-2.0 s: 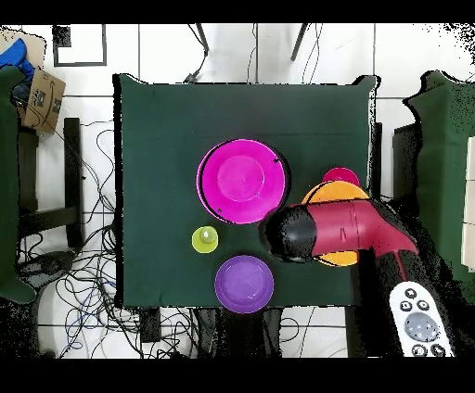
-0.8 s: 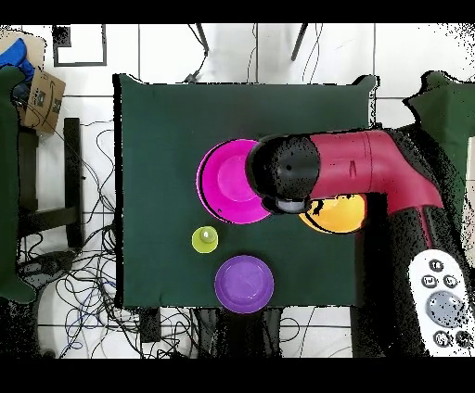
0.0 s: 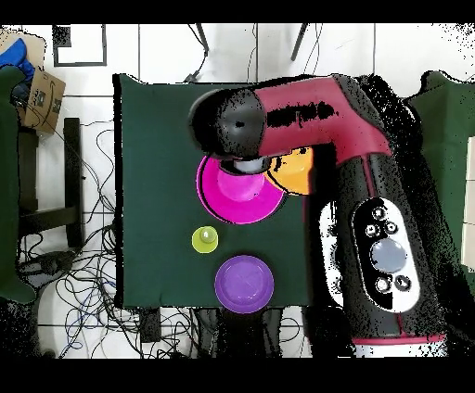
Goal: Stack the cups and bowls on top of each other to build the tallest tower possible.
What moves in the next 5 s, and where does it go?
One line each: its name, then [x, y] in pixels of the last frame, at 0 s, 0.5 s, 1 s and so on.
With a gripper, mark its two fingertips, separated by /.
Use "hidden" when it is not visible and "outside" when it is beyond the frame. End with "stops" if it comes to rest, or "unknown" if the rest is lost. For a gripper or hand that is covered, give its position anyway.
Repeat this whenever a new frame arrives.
orange bowl: [307, 147] [283, 139] [260, 136] [257, 131] [259, 136] [254, 147] [248, 162] [240, 177] [255, 185] [266, 189] [271, 190]
gripper: [252, 143]/[252, 143] [229, 142]/[229, 142] [218, 150]/[218, 150] [222, 145]/[222, 145] [221, 149]/[221, 149] [212, 164]/[212, 164] [200, 175]/[200, 175] [204, 181]/[204, 181] [218, 179]/[218, 179] [229, 179]/[229, 179] [230, 187]/[230, 187]

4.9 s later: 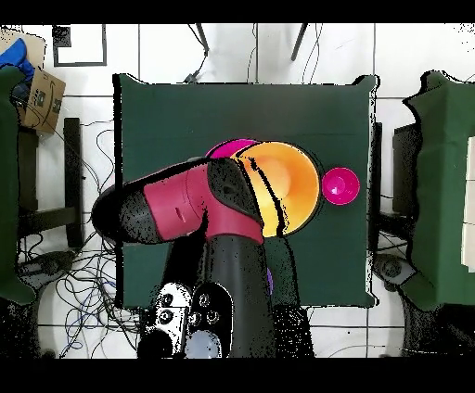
orange bowl: [272, 189] [270, 194] [269, 200] [263, 207] [256, 202] [246, 196] [236, 203] [229, 209] [218, 224] [214, 243] [214, 243]
large magenta bowl: [240, 181] [240, 181] [240, 181] [240, 181] [241, 182] [242, 183] [232, 194] [227, 205] [218, 221] [215, 237] [215, 237]
lime green cup: hidden hidden hidden hidden hidden [205, 239] [205, 239] [205, 239] [201, 261] [203, 283] [203, 283]
gripper: [231, 182]/[231, 182] [230, 187]/[230, 187] [230, 192]/[230, 192] [227, 200]/[227, 200] [222, 198]/[222, 198] [213, 194]/[213, 194] [201, 191]/[201, 191] [200, 191]/[200, 191] [193, 190]/[208, 192] stops

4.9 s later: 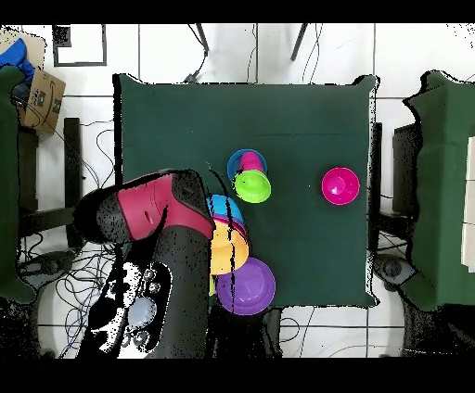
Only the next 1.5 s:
gripper: [196, 189]/[211, 192] [190, 181]/[206, 185] [187, 149]/[205, 156] [190, 119]/[209, 128]

